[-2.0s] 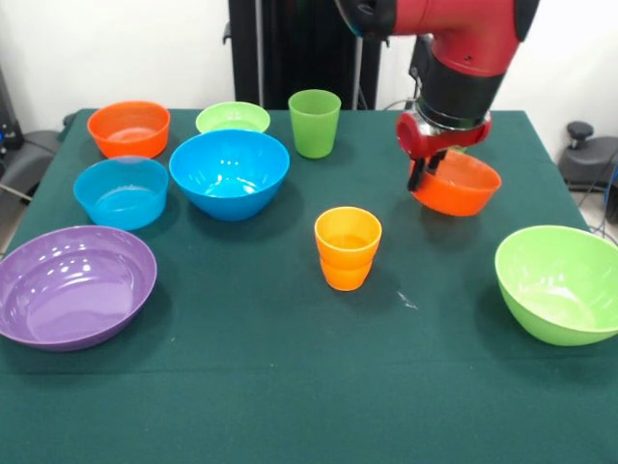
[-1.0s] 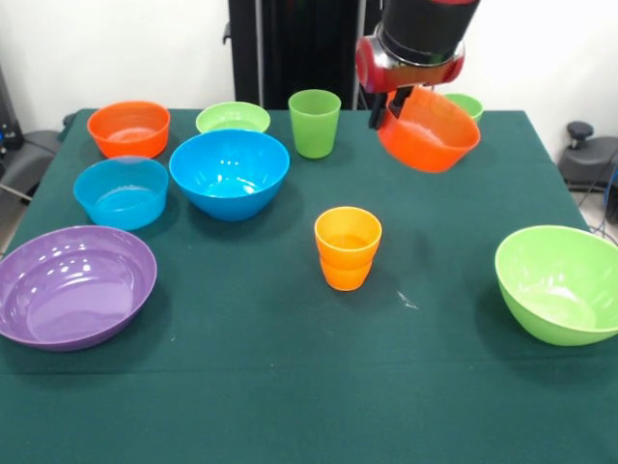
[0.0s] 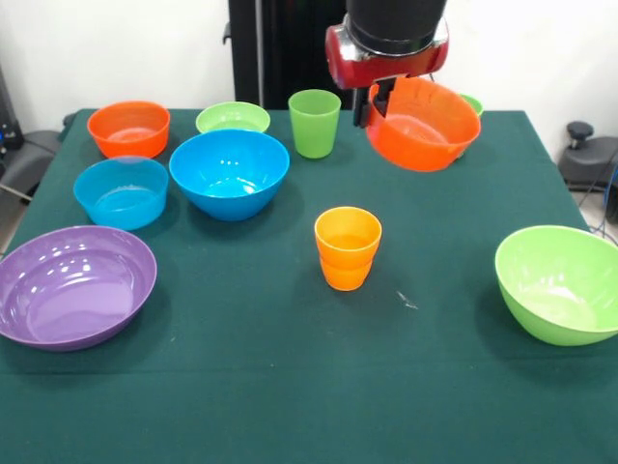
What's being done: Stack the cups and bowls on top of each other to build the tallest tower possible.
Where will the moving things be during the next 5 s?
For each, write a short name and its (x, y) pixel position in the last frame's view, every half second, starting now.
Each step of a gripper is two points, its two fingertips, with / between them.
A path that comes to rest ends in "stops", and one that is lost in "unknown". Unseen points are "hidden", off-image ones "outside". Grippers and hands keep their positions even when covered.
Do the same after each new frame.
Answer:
orange bowl: (423, 124) (417, 136) (419, 152) (410, 144) (395, 121) (374, 83) (377, 88) (381, 120) (384, 137) (389, 142) (387, 153)
gripper: (372, 125)/(372, 125) (363, 139)/(363, 139) (369, 161)/(369, 161) (365, 160)/(365, 160) (345, 139)/(345, 139) (315, 96)/(315, 96) (321, 96)/(321, 96) (326, 136)/(326, 136) (332, 152)/(332, 152) (339, 156)/(339, 156) (338, 169)/(338, 169)

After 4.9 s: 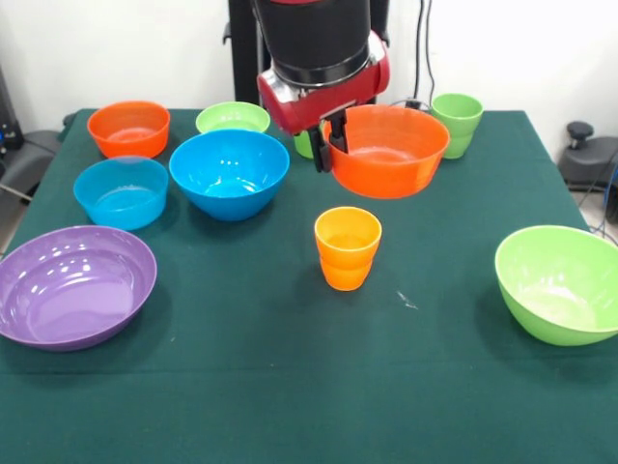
orange bowl: (386, 151) (388, 160) (383, 160) (379, 163) (374, 166) (367, 179) (357, 189) (353, 193) (372, 193) (376, 192) (353, 196)
gripper: (337, 166)/(337, 166) (340, 176)/(340, 176) (334, 177)/(334, 177) (334, 181)/(334, 181) (331, 187)/(331, 187) (325, 200)/(325, 200) (314, 212)/(314, 212) (310, 216)/(310, 216) (326, 216)/(326, 216) (331, 215)/(331, 215) (306, 216)/(306, 216)

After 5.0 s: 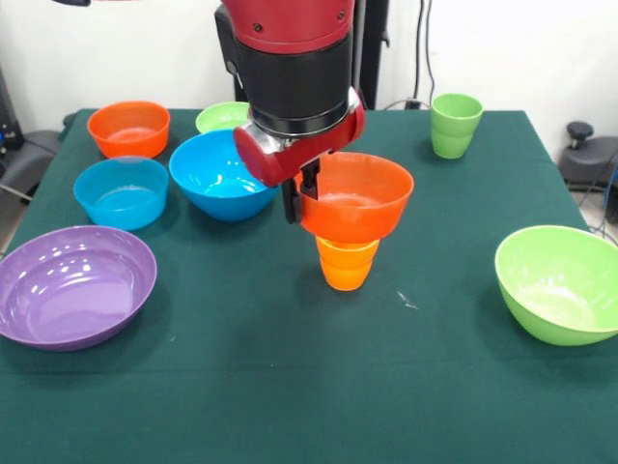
orange bowl: (353, 196) (362, 193) (362, 191) (356, 192) (354, 192) (352, 192) (351, 193) (342, 193) (332, 194) (336, 198) (342, 197)
gripper: (306, 216)/(306, 216) (314, 213)/(314, 213) (320, 210)/(320, 210) (311, 210)/(311, 210) (309, 210)/(309, 210) (307, 210)/(307, 210) (305, 210)/(305, 210) (298, 210)/(298, 210) (288, 210)/(288, 210) (291, 215)/(291, 215) (304, 216)/(304, 216)

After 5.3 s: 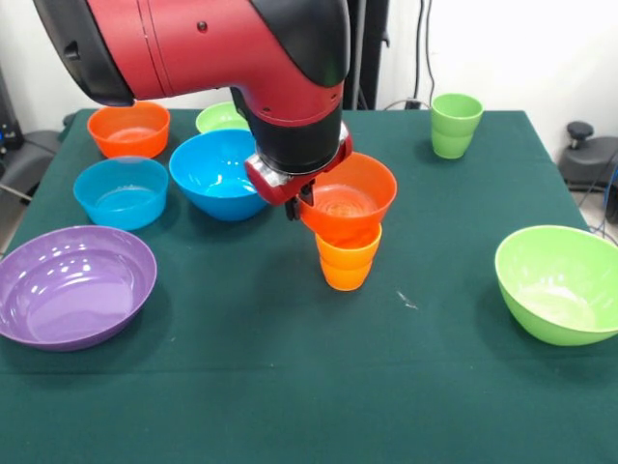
orange bowl: (346, 195) (338, 192) (337, 192) (338, 193) (338, 195) (339, 198) (341, 198) (349, 197) (362, 195) (367, 194) (367, 195)
gripper: (305, 214)/(305, 214) (297, 210)/(297, 210) (298, 213)/(298, 213) (298, 212)/(298, 212) (299, 214)/(299, 214) (302, 221)/(302, 221) (303, 221)/(303, 221) (308, 221)/(308, 221) (328, 221)/(328, 221) (335, 221)/(335, 221) (334, 223)/(334, 223)

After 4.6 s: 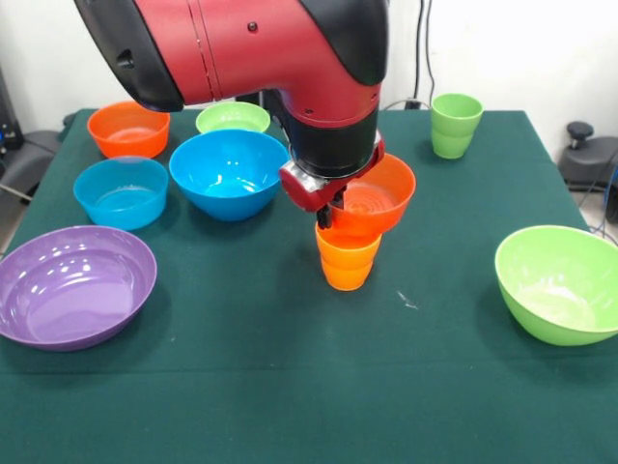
gripper: (335, 221)/(335, 221) (334, 223)/(334, 223) (334, 223)/(334, 223) (334, 223)/(334, 223) (334, 231)/(334, 231) (333, 236)/(333, 236) stops

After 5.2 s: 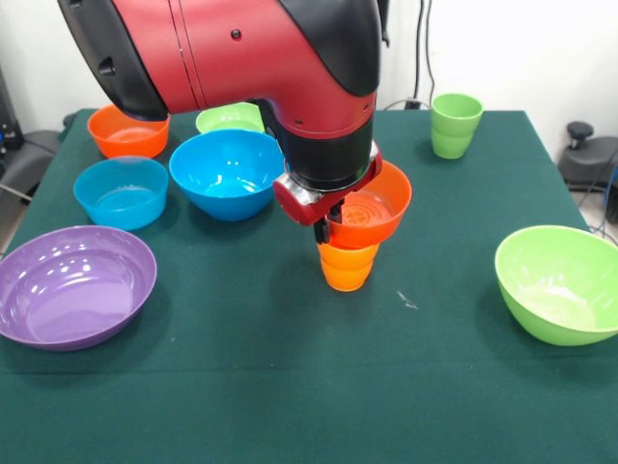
orange bowl: (363, 203) (363, 204) (363, 204) (363, 204) (363, 204) (363, 206) (356, 220) (345, 236) (349, 236) (353, 232) (354, 225)
gripper: (333, 236)/(333, 236) (333, 236)/(333, 236) (333, 236)/(333, 236) (333, 236)/(333, 236) (333, 236)/(333, 236) (333, 237)/(333, 237) (325, 251)/(325, 251) (308, 270)/(308, 270) (316, 270)/(316, 270) (322, 269)/(322, 269) (320, 257)/(320, 257)

